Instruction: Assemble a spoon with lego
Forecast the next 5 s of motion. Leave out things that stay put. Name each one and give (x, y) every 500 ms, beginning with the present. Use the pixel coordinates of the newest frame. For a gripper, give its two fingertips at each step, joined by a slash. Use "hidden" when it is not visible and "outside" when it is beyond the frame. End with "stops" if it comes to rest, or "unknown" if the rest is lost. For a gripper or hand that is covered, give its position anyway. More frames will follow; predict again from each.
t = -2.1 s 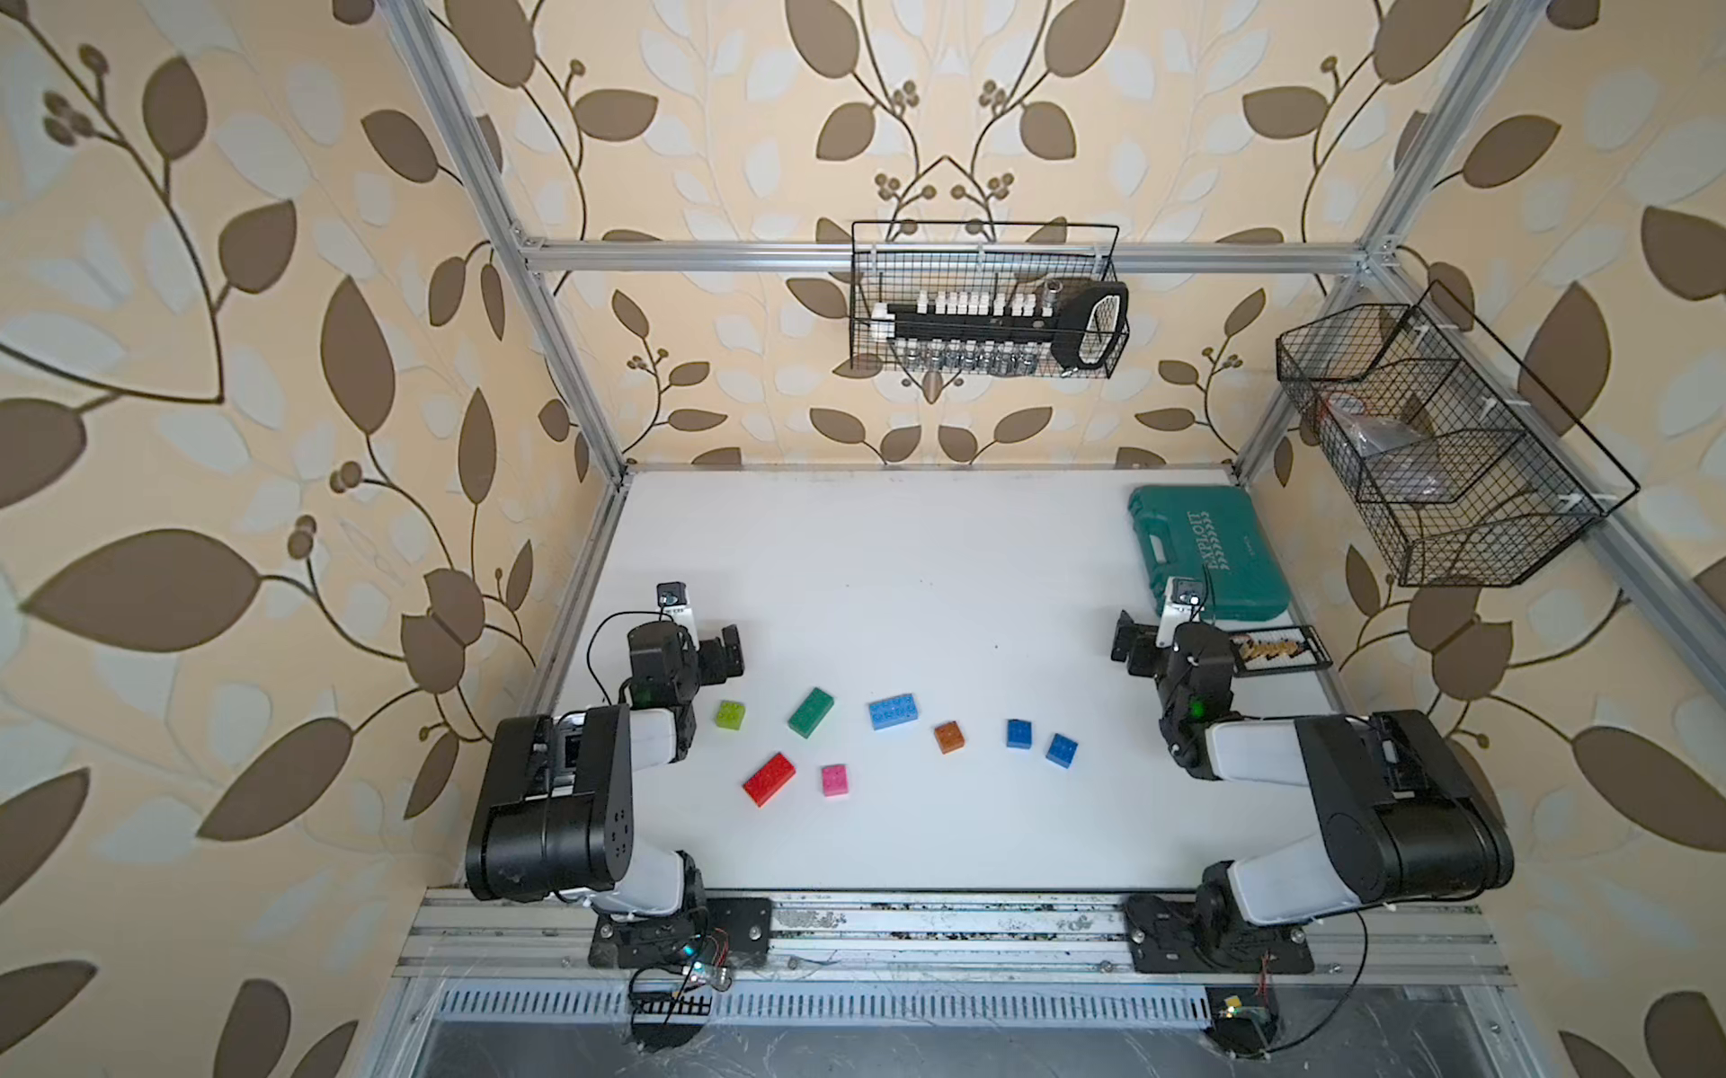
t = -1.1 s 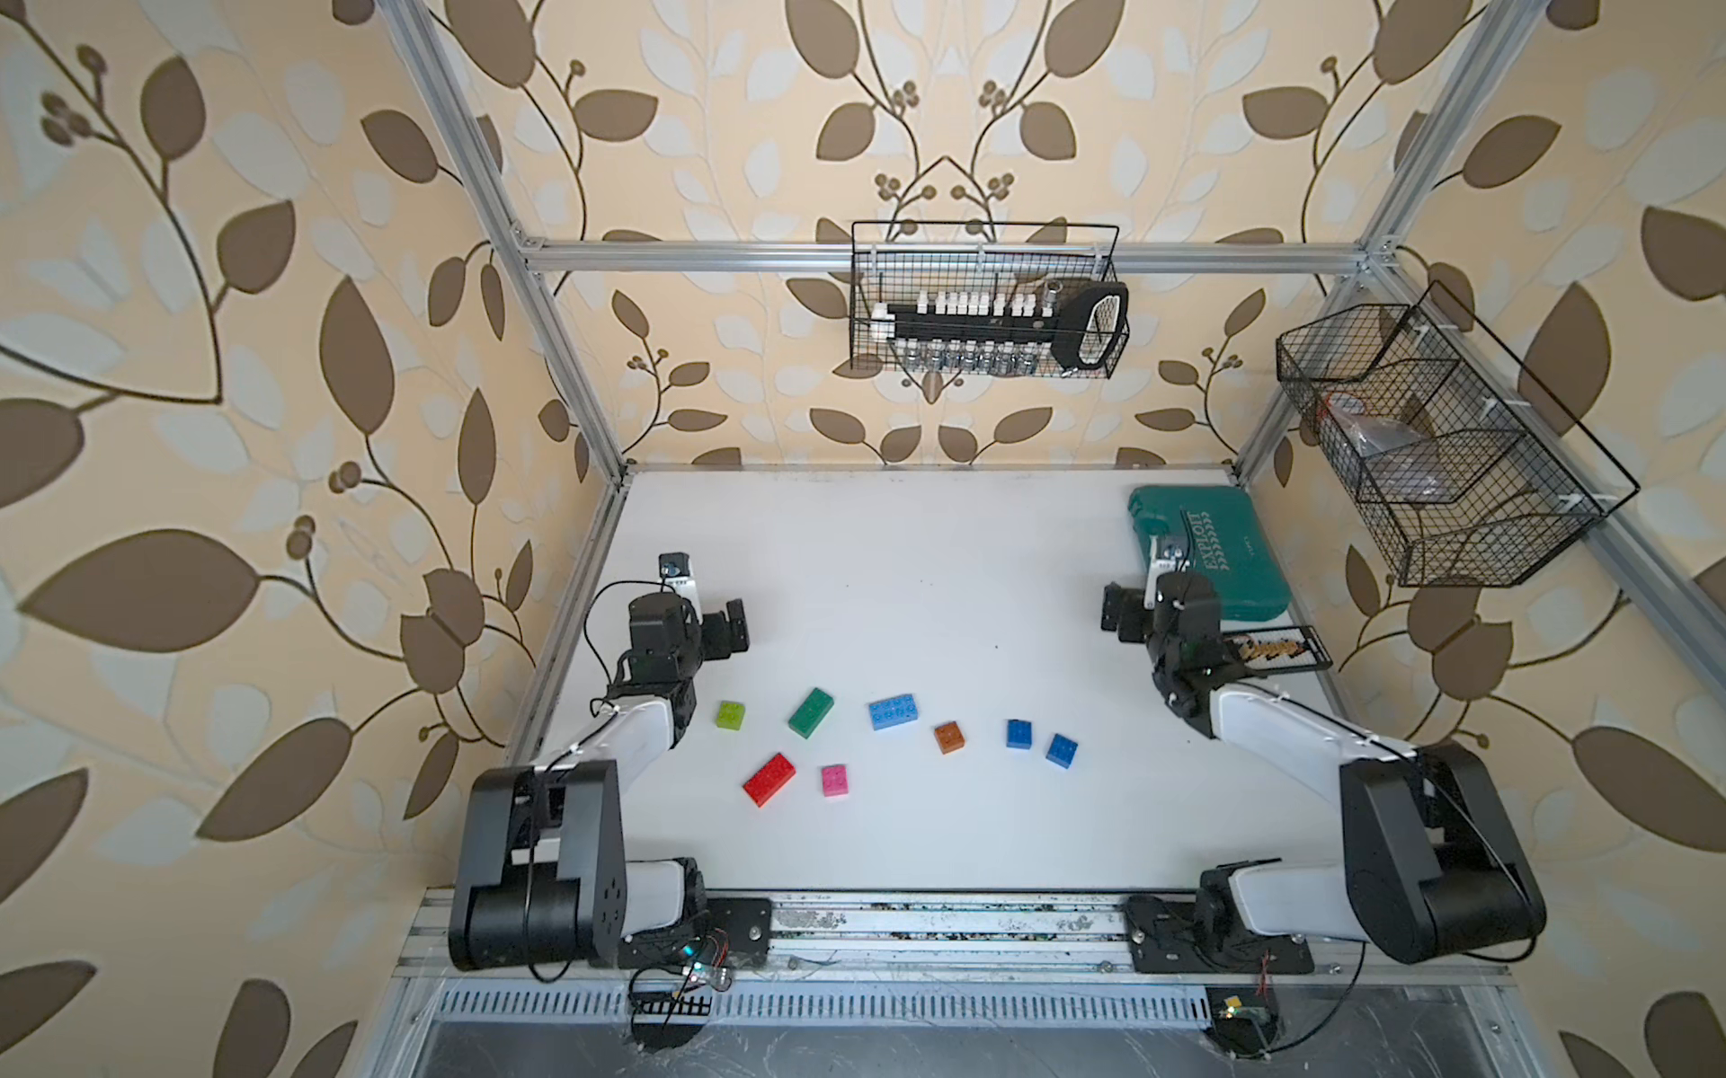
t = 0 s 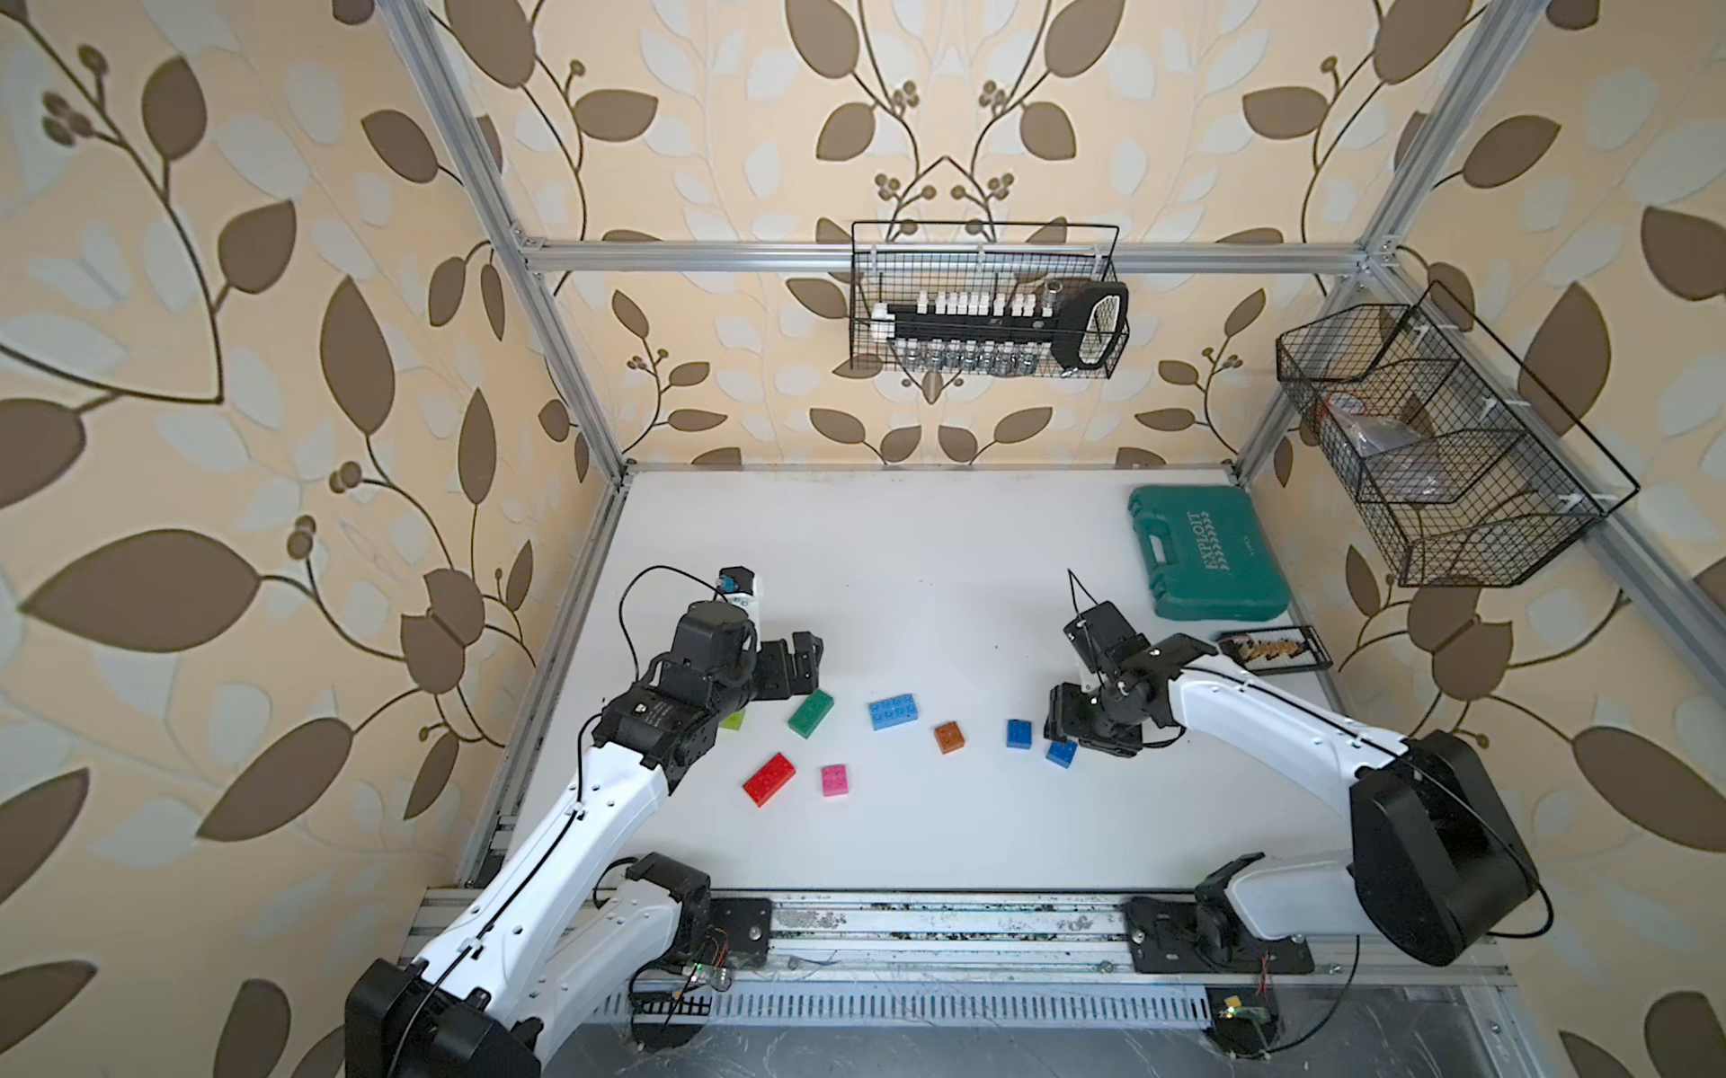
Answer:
small blue square brick: (1063, 749) (1065, 752) (1069, 753) (1072, 754) (1070, 742) (1059, 726) (1031, 727) (1017, 724) (1012, 720) stops
robot's left gripper: (751, 650)/(819, 645) (760, 656)/(828, 653) (773, 661)/(841, 662) (785, 667)/(853, 672) (807, 673)/(873, 685) (852, 718)/(905, 757) stops
robot's right gripper: (1047, 734)/(1090, 743) (1054, 746)/(1098, 750) (1062, 746)/(1093, 747) (1061, 751)/(1089, 752) (1066, 751)/(1085, 752) (1047, 717)/(1067, 720) (1014, 723)/(1034, 725) (1015, 722)/(1034, 724) (1011, 723)/(1030, 725) (997, 714)/(1018, 715) (986, 708)/(1027, 707)

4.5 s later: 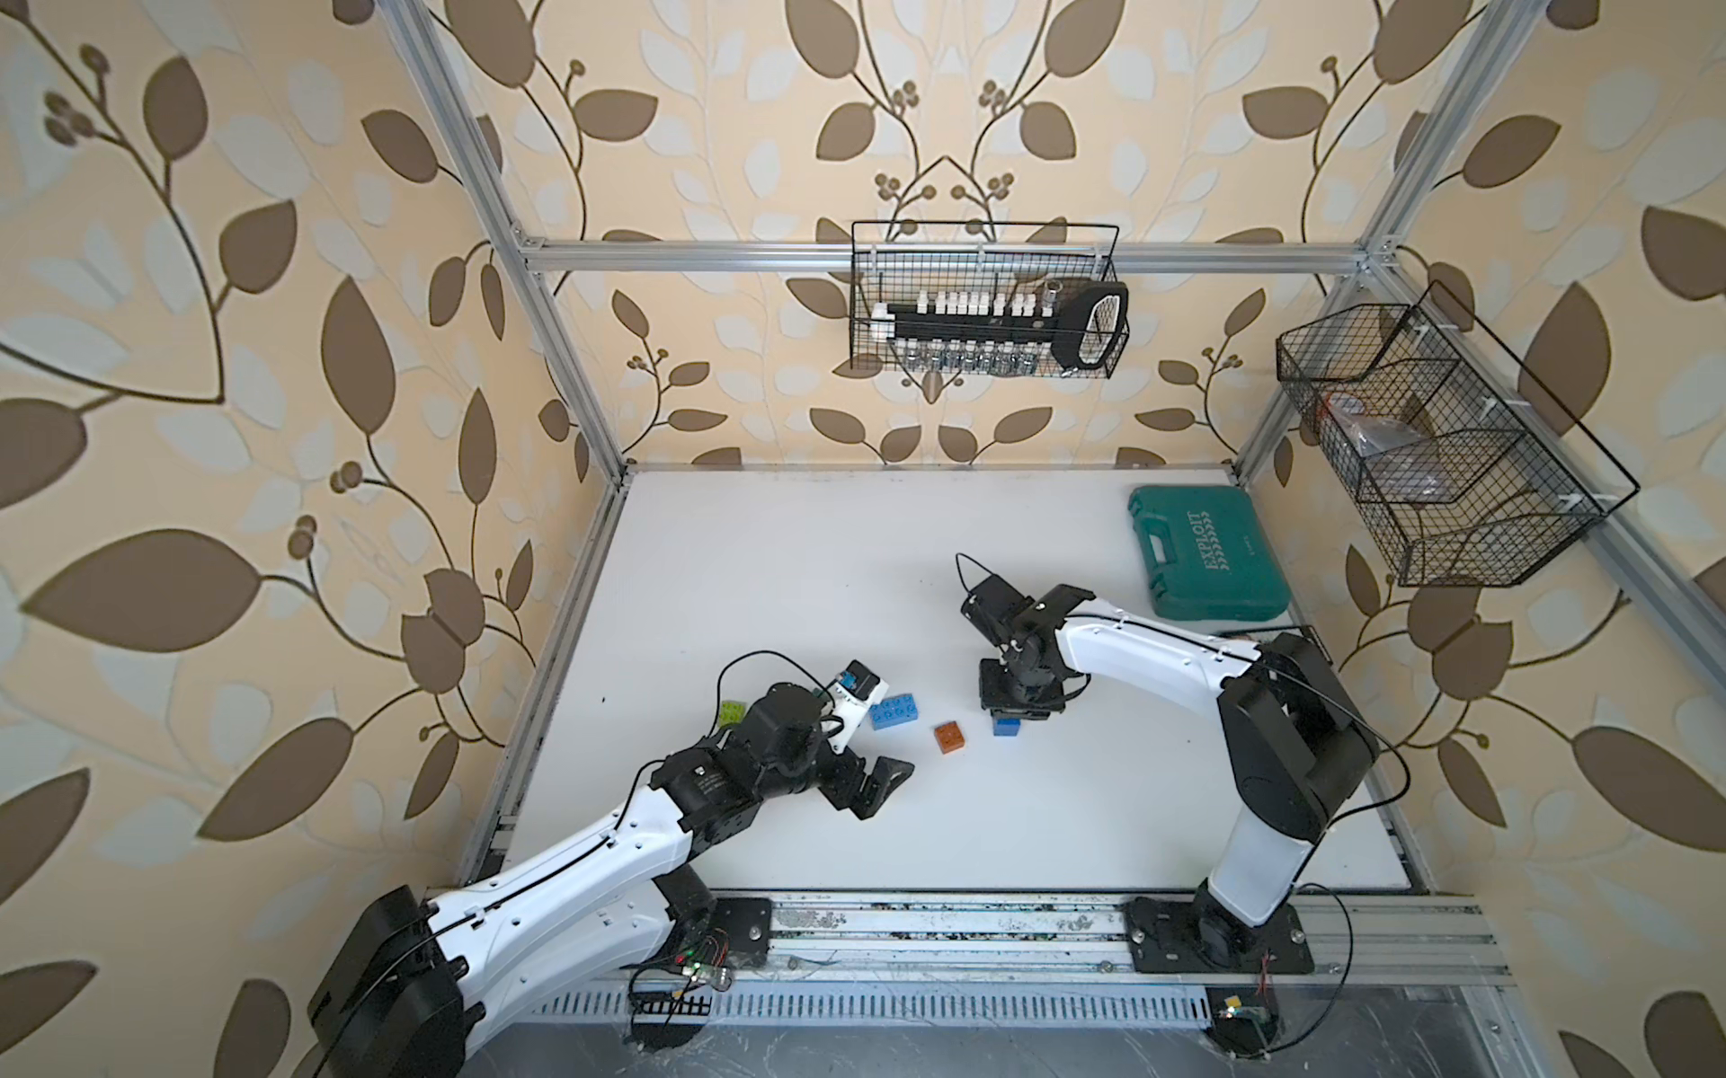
orange square brick: (949, 736) (949, 736) (949, 736) (949, 736) (949, 736) (965, 710) (982, 696) (992, 701) (1002, 707) stops
robot's right gripper: (997, 714)/(1018, 715) (986, 708)/(1027, 707) (932, 716)/(971, 705) (931, 731)/(963, 721) (934, 738)/(960, 729) (945, 722)/(965, 716) (1002, 682)/(1023, 680) (1002, 702)/(1022, 701) (997, 707)/(1017, 705) (996, 708)/(1016, 707) (981, 700)/(1030, 697)

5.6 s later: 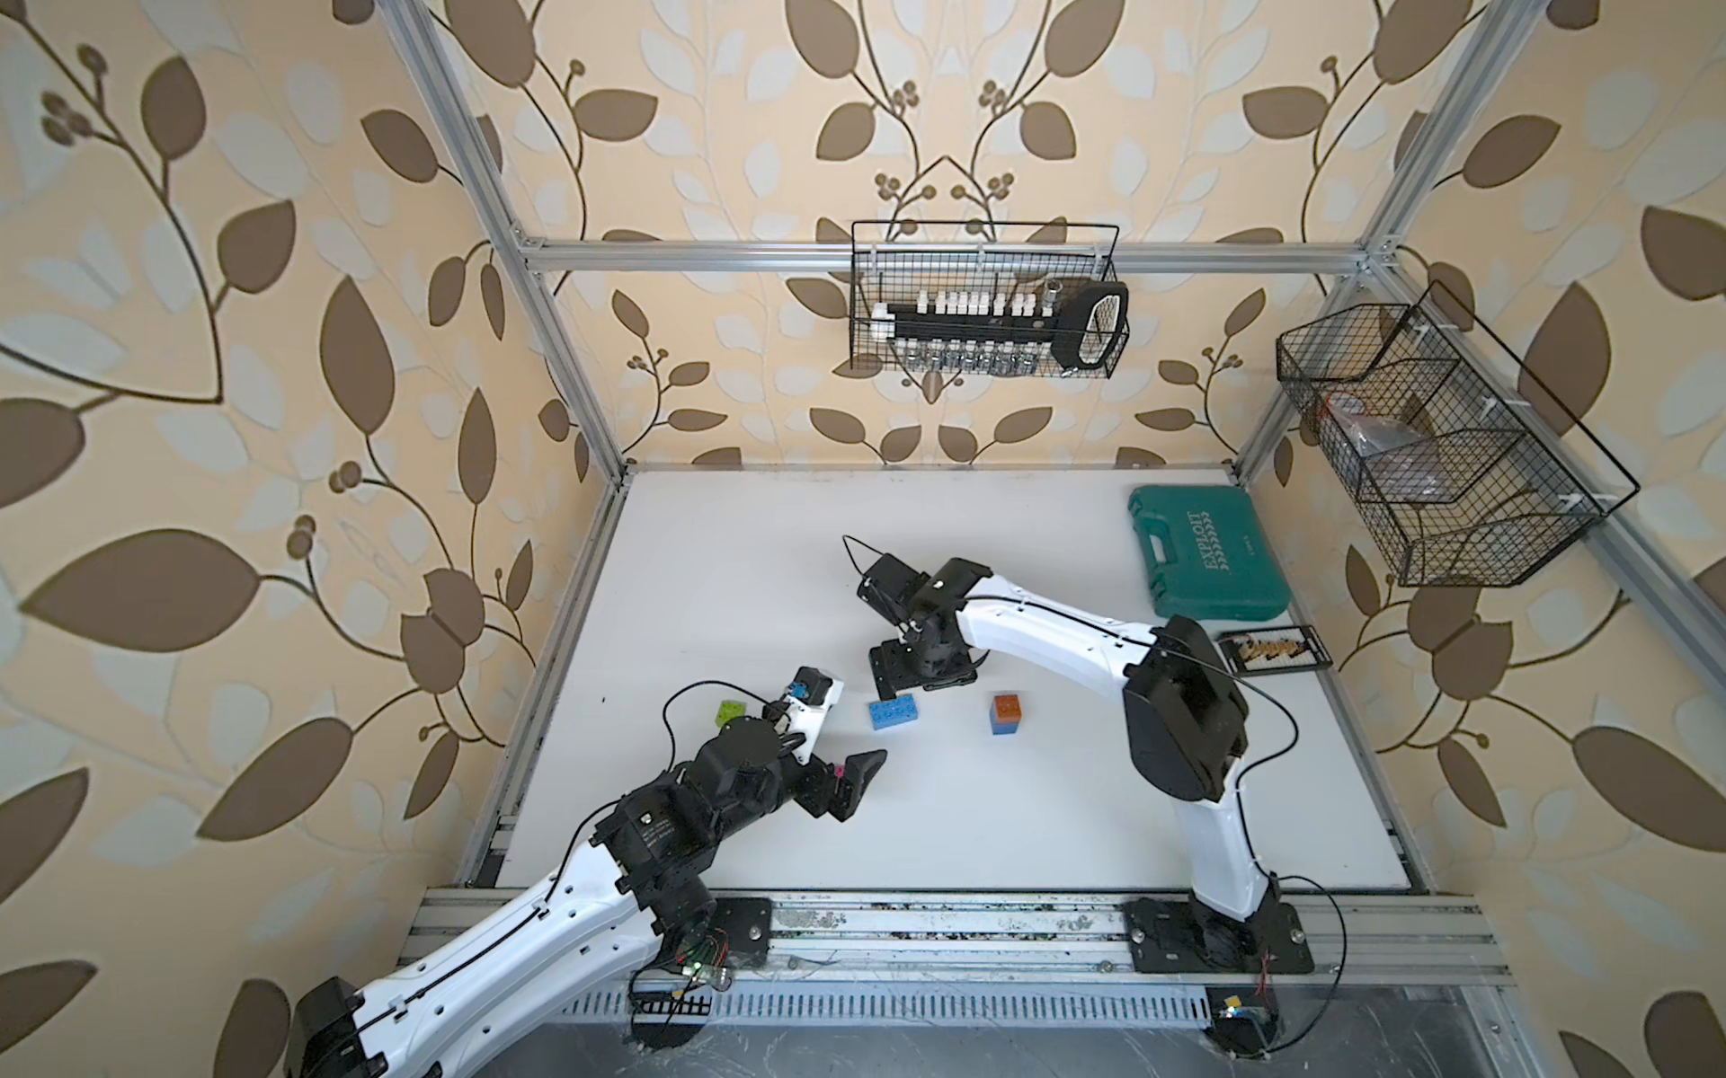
long light blue brick: (893, 711) (893, 711) (896, 709) (935, 693) (1025, 669) (1015, 696) (1009, 701) stops
robot's left gripper: (825, 714)/(883, 755) (811, 723)/(871, 759) (812, 726)/(872, 762) (823, 731)/(880, 770) (852, 728)/(902, 778) (856, 730)/(905, 781) (856, 730)/(905, 781) (855, 730)/(904, 781) (854, 730)/(904, 781) (854, 730)/(903, 781) (826, 725)/(885, 764)
robot's right gripper: (885, 692)/(942, 681) (862, 711)/(917, 696) (873, 719)/(914, 706) (900, 688)/(941, 677) (997, 677)/(1041, 674) (990, 700)/(1033, 697) (986, 703)/(1028, 701) (985, 704)/(1027, 702) (981, 701)/(1022, 699) (975, 701)/(1023, 698) (966, 691)/(1029, 686)

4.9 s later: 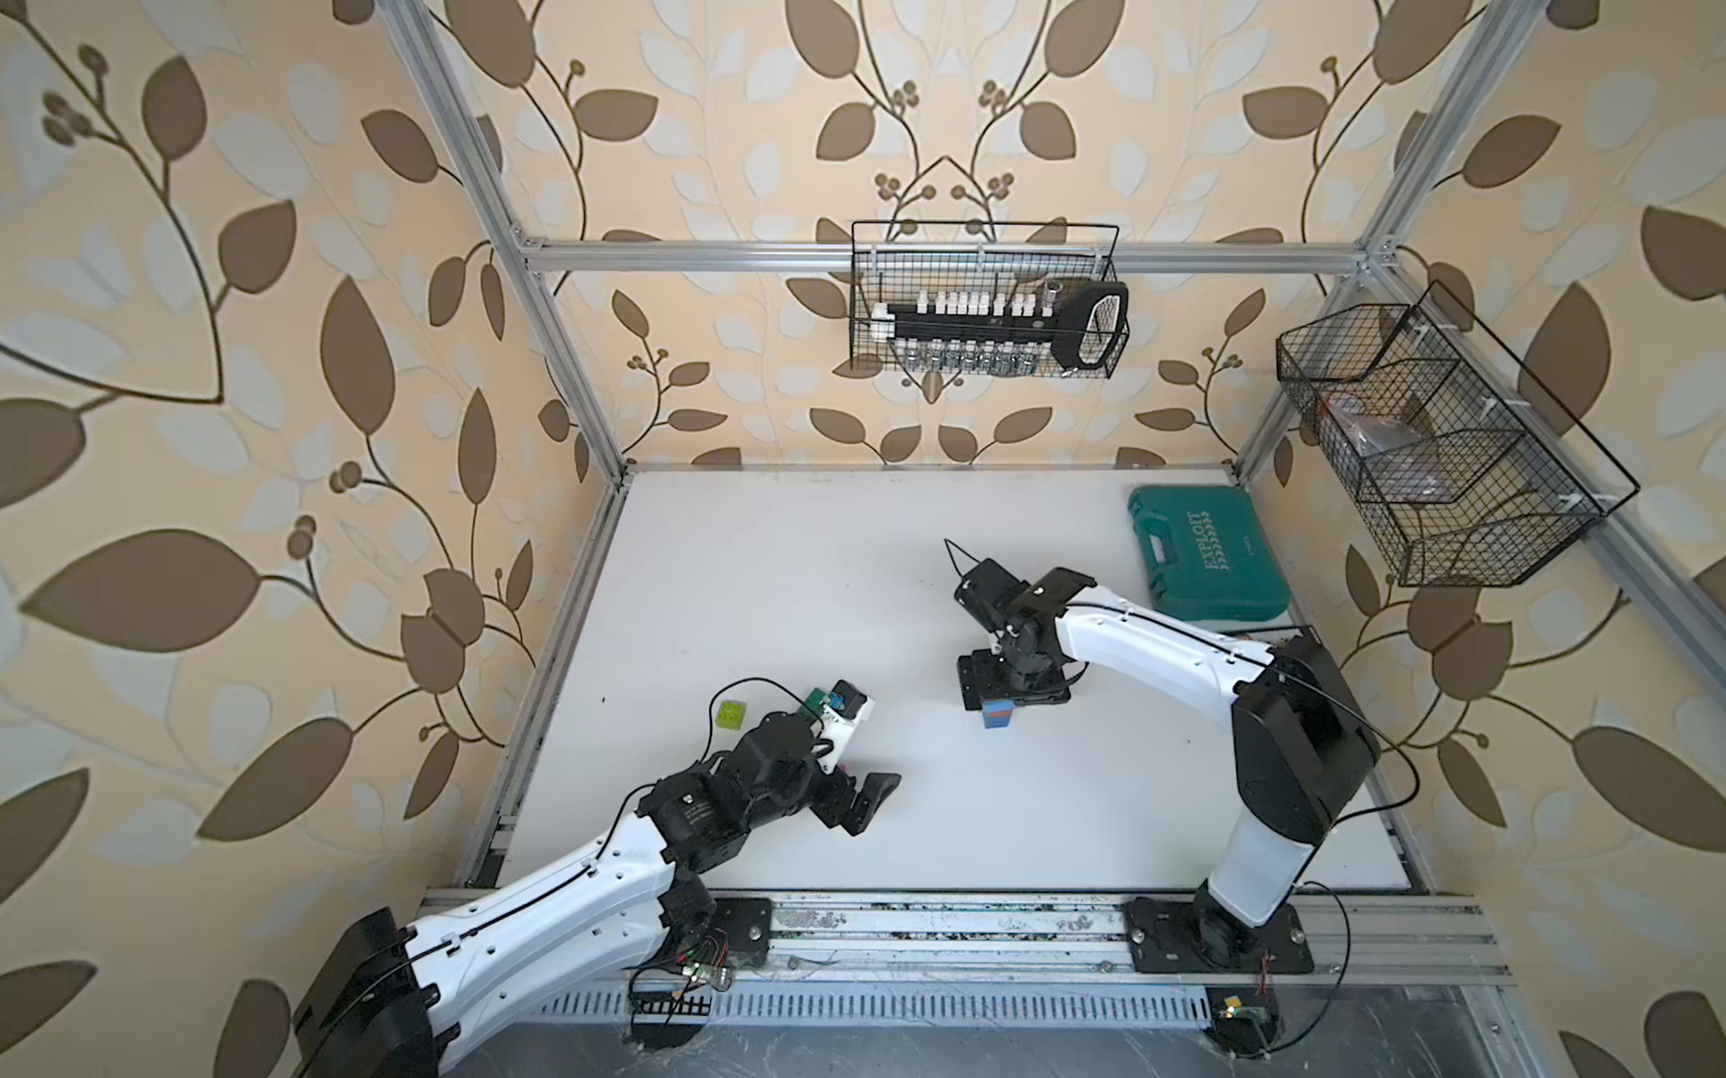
lime green square brick: (728, 714) (728, 714) (728, 714) (728, 714) (728, 714) (728, 714) (728, 714) (728, 714) (729, 713) (741, 707) (774, 695)
robot's left gripper: (843, 732)/(896, 778) (811, 740)/(873, 752) (817, 766)/(861, 767) (815, 792)/(840, 792) (861, 730)/(882, 734) (891, 691)/(927, 711) (844, 692)/(884, 711) (686, 725)/(743, 695) (705, 724)/(751, 694) (730, 719)/(753, 703) (789, 646)/(813, 638)
robot's right gripper: (970, 705)/(1031, 700) (976, 643)/(1040, 639) (1011, 616)/(1072, 616) (1020, 613)/(1079, 614) (1033, 609)/(1091, 612) (1036, 609)/(1093, 612) (1037, 609)/(1094, 612) (1021, 603)/(1075, 607) stops

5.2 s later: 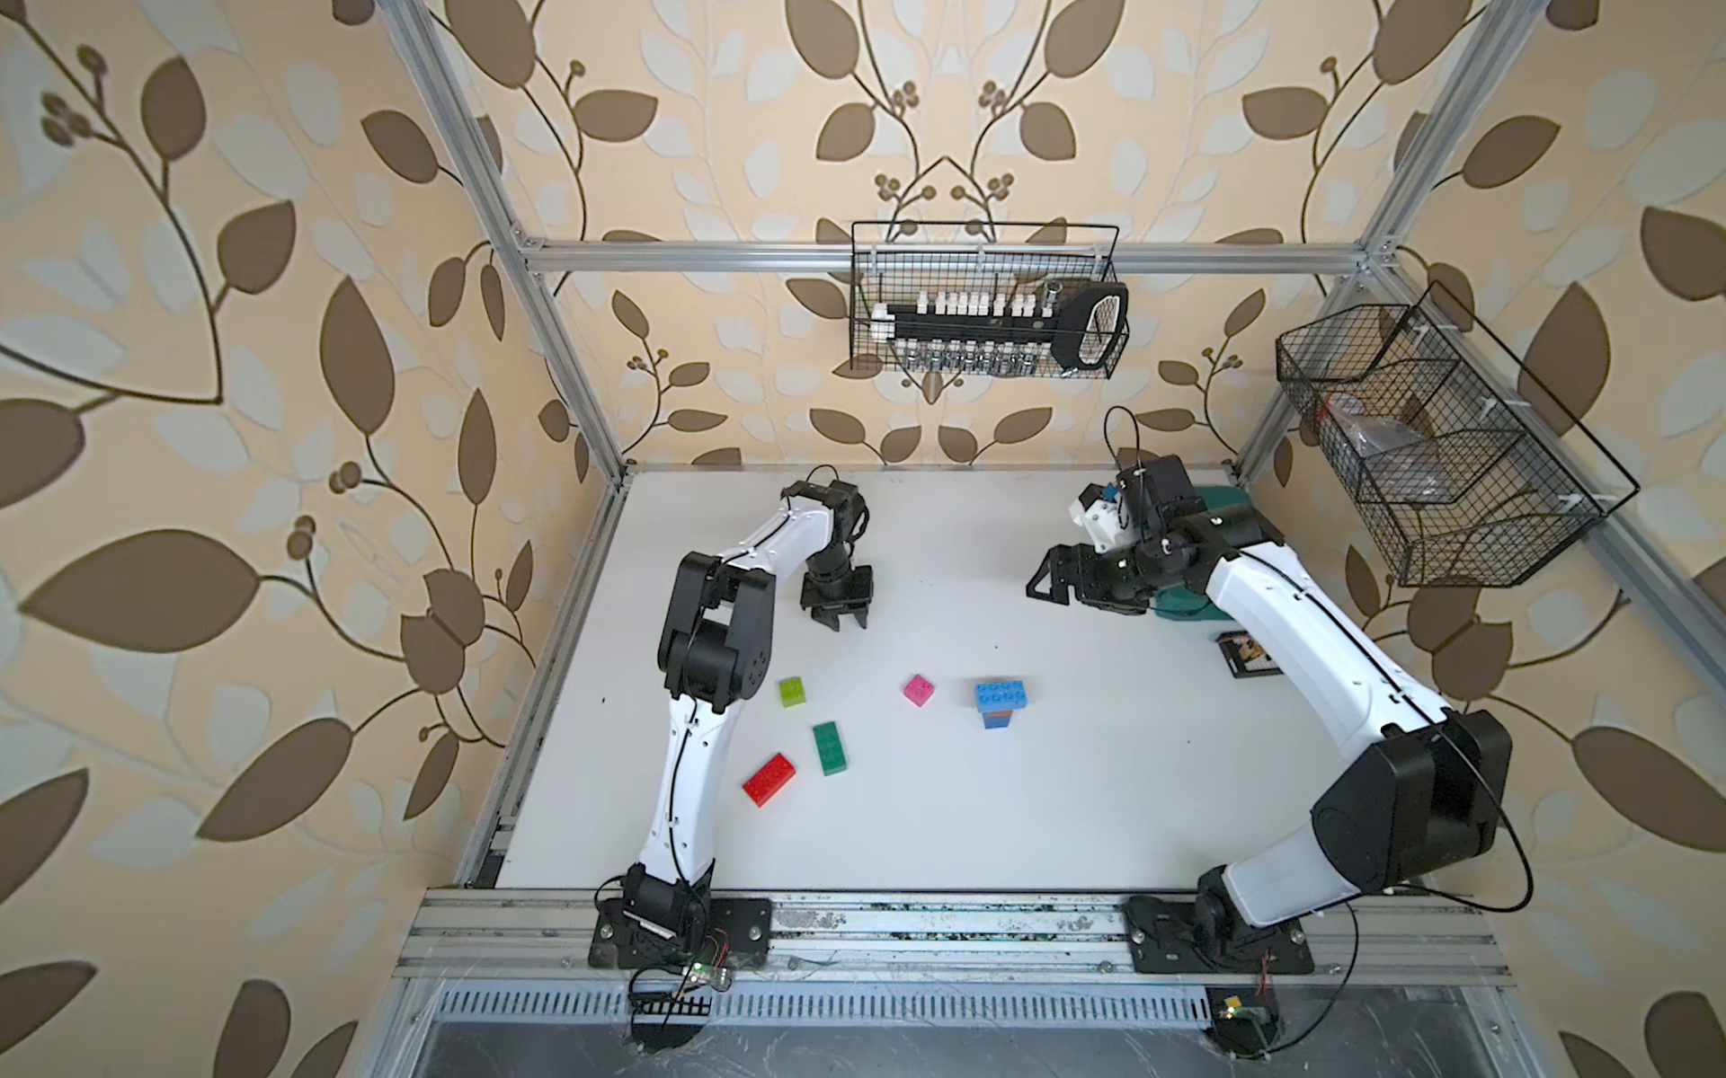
pink square brick: (917, 690) (917, 690) (917, 690) (917, 690) hidden hidden (917, 690) (917, 688) hidden (966, 628) (979, 652)
robot's left gripper: (838, 628)/(865, 625) (841, 642)/(881, 645) (870, 695)/(910, 710) (892, 694)/(927, 712) (909, 666)/(947, 684) (903, 677)/(936, 695) (910, 676)/(938, 691) (913, 680)/(934, 692) (915, 677)/(932, 690) (948, 620)/(955, 641) (995, 673)/(998, 693)
robot's right gripper: (1030, 590)/(1081, 598) (1037, 592)/(1090, 599) (1051, 589)/(1106, 594) (1054, 588)/(1110, 593) (1056, 592)/(1111, 598) (1059, 591)/(1115, 597) (1059, 591)/(1115, 597) (1059, 592)/(1114, 598) (1050, 627)/(1100, 640) (1034, 676)/(1071, 700) (1030, 678)/(1060, 705)

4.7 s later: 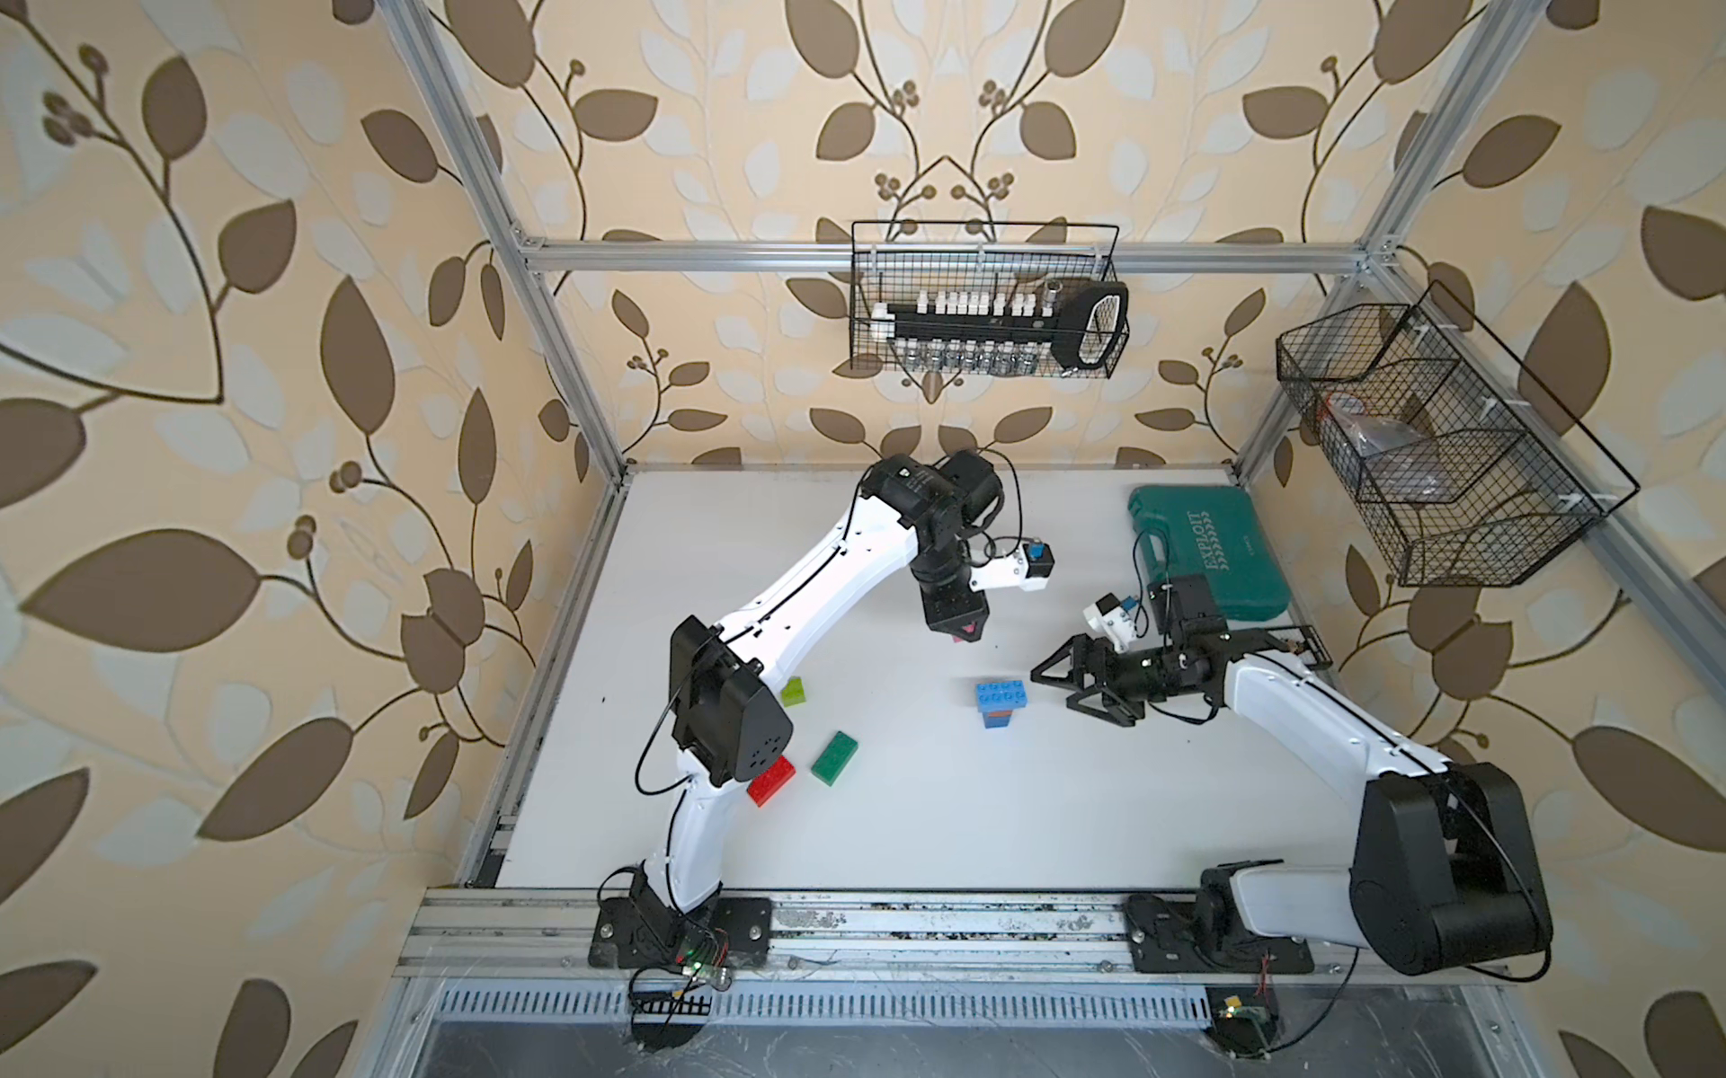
pink square brick: (966, 628) (989, 668) (993, 689) stops
robot's left gripper: (972, 620)/(977, 641) (1002, 678)/(1005, 698) (989, 692)/(991, 712) stops
robot's right gripper: (1033, 676)/(1067, 702) (1029, 690)/(1056, 717) (1023, 687)/(1044, 713) (1021, 684)/(1039, 709) (1014, 688)/(1030, 710) (1010, 690)/(1022, 710) stops

